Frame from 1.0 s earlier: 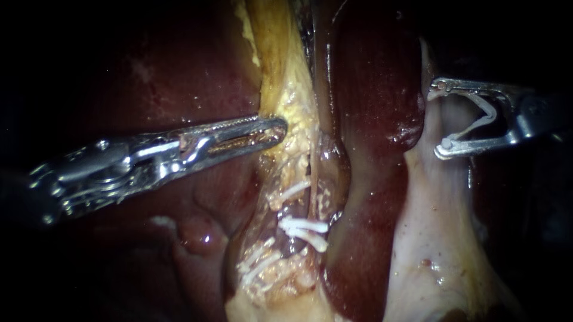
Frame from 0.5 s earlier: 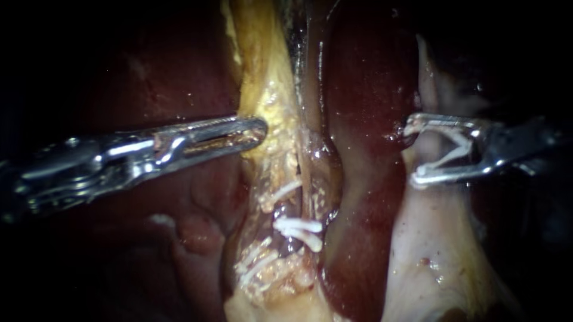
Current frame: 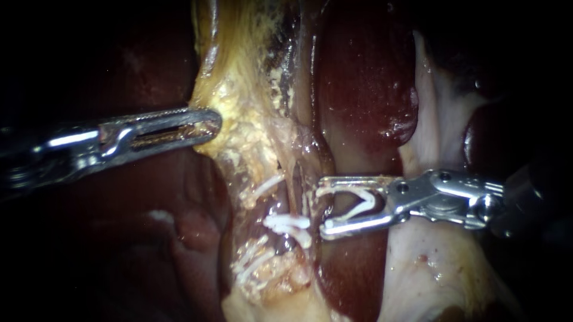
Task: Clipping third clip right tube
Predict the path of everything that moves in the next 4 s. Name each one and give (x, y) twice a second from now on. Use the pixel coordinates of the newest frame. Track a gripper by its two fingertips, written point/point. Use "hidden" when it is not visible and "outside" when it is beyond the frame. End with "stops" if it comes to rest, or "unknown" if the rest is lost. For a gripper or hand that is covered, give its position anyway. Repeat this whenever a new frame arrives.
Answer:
white surgical clip: (348, 206) (321, 204) (298, 203) (289, 208) (281, 209) (279, 205) (284, 204) (286, 209) (275, 202)
yellowish gallbladder: (246, 80) (243, 80) (241, 80) (240, 80) (239, 80) (238, 80) (234, 77) stops
left gripper: (219, 115)/(219, 127) (216, 117)/(216, 129) (214, 118)/(214, 130) (213, 117)/(213, 129) (213, 117)/(213, 129) (211, 115)/(211, 127) (201, 106)/(202, 118) (192, 99)/(193, 110) (195, 99)/(196, 110)
right gripper: (319, 183)/(322, 232) (295, 181)/(292, 227) (275, 181)/(266, 224) (268, 188)/(259, 229) (262, 191)/(253, 231) (260, 187)/(251, 224) (260, 188)/(257, 224) (256, 194)/(260, 229) (246, 188)/(249, 219)

